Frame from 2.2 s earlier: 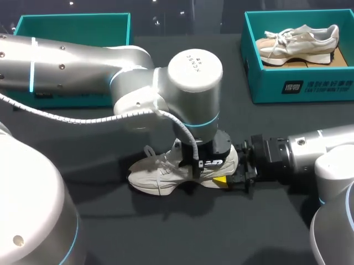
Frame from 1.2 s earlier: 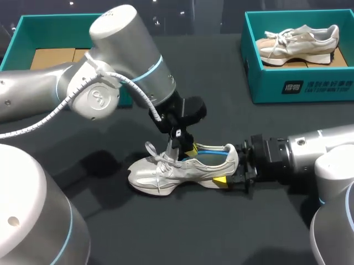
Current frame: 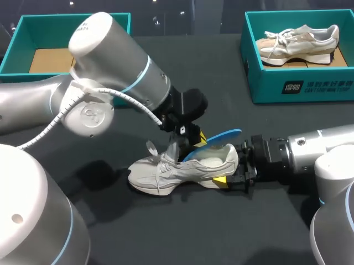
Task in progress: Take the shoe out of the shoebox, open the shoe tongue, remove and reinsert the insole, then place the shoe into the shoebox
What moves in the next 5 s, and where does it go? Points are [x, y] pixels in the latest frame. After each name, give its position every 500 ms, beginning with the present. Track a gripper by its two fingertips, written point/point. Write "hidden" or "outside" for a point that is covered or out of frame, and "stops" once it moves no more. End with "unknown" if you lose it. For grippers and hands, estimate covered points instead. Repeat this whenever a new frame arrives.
blue and black insole: [196, 153] [199, 155] [200, 156] [203, 150] [209, 134] [211, 124] [212, 122] [214, 119] [217, 115] [215, 115] [207, 121]
robot's left gripper: [203, 144]/[203, 145] [209, 139]/[211, 154] [214, 145]/[216, 159] [221, 147]/[221, 148] [237, 126]/[237, 128] [231, 119]/[231, 120] [231, 119]/[231, 120] [240, 104]/[240, 106] [235, 99]/[235, 101] [237, 99]/[238, 101] [225, 102]/[225, 103]

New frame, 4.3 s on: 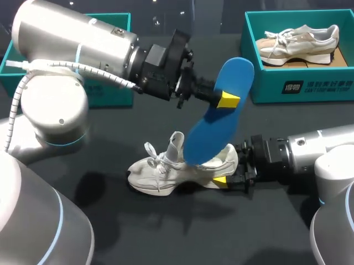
blue and black insole: [218, 113] [210, 118] [201, 124] [196, 129] stops
robot's left gripper: [238, 101]/[238, 102] [230, 105]/[230, 107] [219, 106]/[219, 107] [213, 112]/[213, 113] stops
robot's right gripper: [213, 181]/[212, 160] [213, 181]/[212, 160] [213, 181]/[212, 160] [213, 181]/[212, 160] [223, 182]/[222, 157] [230, 174]/[229, 149] [230, 173]/[230, 147] [223, 172]/[224, 146] [210, 160]/[210, 133] [201, 161]/[198, 136] [195, 160]/[194, 150]

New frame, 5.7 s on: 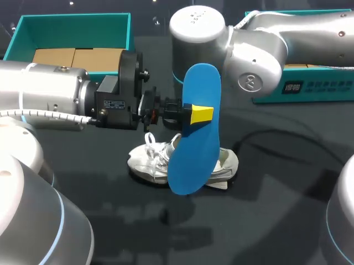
white sneaker: [183, 164] [188, 157] [191, 155] [194, 153] [195, 157] [197, 161] [197, 164] stops
blue and black insole: [196, 130] [195, 130] [195, 130] [195, 130] [195, 130] [195, 130] [195, 129] [195, 124] [195, 115] [192, 91] [195, 95]
robot's left gripper: [212, 112]/[212, 114] [212, 112]/[212, 114] [212, 112]/[212, 114] [212, 112]/[212, 114] [212, 112]/[212, 114] [212, 112]/[212, 114] [212, 112]/[212, 114] [212, 112]/[212, 114] [209, 101]/[210, 103] [211, 88]/[211, 91] [216, 95]/[216, 97]
robot's right gripper: [197, 154]/[197, 153] [205, 152]/[205, 151] [204, 152]/[205, 151] [203, 154]/[205, 154] [207, 161]/[209, 161] [207, 166]/[209, 166] [197, 164]/[212, 164] [203, 155]/[226, 155] [210, 128]/[228, 134] [226, 119]/[235, 128] [238, 103]/[235, 115]

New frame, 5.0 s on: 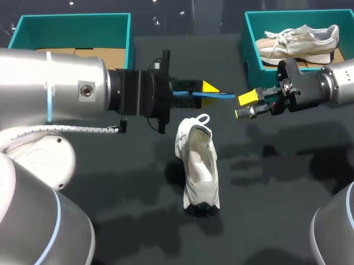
blue and black insole: [195, 95] [194, 98] [190, 98] [189, 98] [191, 98] [195, 97] [198, 97] [201, 98] [207, 100] [213, 102] [216, 104]
robot's left gripper: [216, 95]/[216, 97] [215, 112]/[215, 114] [215, 109]/[214, 111] [208, 111]/[208, 112] [211, 109]/[211, 110] [215, 109]/[215, 110] [217, 111]/[217, 112] [217, 112]/[216, 113] [213, 111]/[211, 119] [200, 104]/[198, 127] [190, 99]/[191, 127]
robot's right gripper: [238, 103]/[235, 115] [238, 91]/[231, 108] [234, 82]/[228, 100] [226, 79]/[221, 98] [213, 79]/[208, 98] [205, 81]/[201, 100] [198, 86]/[195, 101] [193, 91]/[192, 95] [197, 93]/[197, 94] [207, 95]/[206, 97] [210, 100]/[209, 101]

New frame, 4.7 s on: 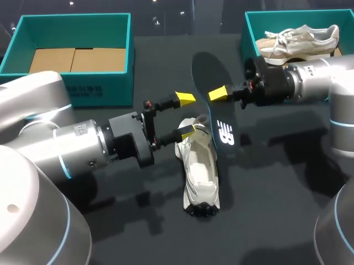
blue and black insole: [216, 103] [216, 105] [216, 108] [213, 109] [212, 110] [213, 112] [214, 112] [216, 113] [215, 115] [215, 120] [215, 120]
robot's left gripper: [194, 101]/[194, 128] [188, 98]/[189, 127] [188, 93]/[189, 122] [191, 90]/[190, 121] [185, 87]/[185, 122] [187, 92]/[182, 123] [187, 98]/[180, 123] [192, 103]/[186, 126] [187, 107]/[183, 132] [176, 101]/[174, 131] [174, 98]/[173, 130]
robot's right gripper: [209, 98]/[208, 99] [210, 101]/[210, 102] [209, 103]/[209, 104] [207, 105]/[207, 106] [205, 105]/[205, 106] [206, 108]/[206, 109] [207, 107]/[207, 108] [209, 108]/[208, 109] [208, 110]/[208, 111] [208, 115]/[207, 116] [208, 115]/[207, 116]

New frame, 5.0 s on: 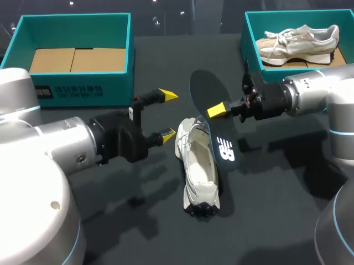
robot's left gripper: [174, 98]/[173, 130] [172, 98]/[170, 132] [163, 90]/[160, 123] [171, 85]/[162, 116] [177, 78]/[163, 107] [182, 59]/[164, 87] [194, 57]/[175, 82] [190, 55]/[176, 80] [191, 53]/[176, 80] [184, 59]/[168, 88] [178, 69]/[165, 101]

